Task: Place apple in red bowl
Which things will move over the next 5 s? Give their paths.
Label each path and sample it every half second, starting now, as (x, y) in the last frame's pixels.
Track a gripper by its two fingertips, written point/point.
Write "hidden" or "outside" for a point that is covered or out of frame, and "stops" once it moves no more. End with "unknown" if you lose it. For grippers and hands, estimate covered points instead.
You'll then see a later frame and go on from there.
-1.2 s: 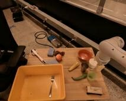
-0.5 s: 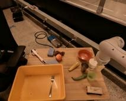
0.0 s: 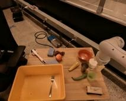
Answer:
robot's right gripper: (98, 71)/(95, 60) (98, 71)/(95, 60) (98, 70)/(95, 59) (91, 62)/(87, 51) (85, 61)/(81, 49) (81, 61)/(76, 50) (69, 61)/(64, 51) (64, 61)/(59, 52) (63, 60)/(58, 52) (61, 59)/(56, 51) (60, 60)/(56, 52)

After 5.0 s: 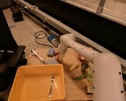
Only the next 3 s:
small red-orange apple: (59, 58) (59, 58) (59, 57) (62, 54) (71, 50) (82, 49) (87, 51)
robot's right gripper: (60, 60)/(56, 52) (60, 61)/(55, 54) (58, 60)/(57, 57) (59, 56)/(58, 55) (68, 51)/(68, 51) (80, 49)/(80, 48) (86, 53)/(87, 48)

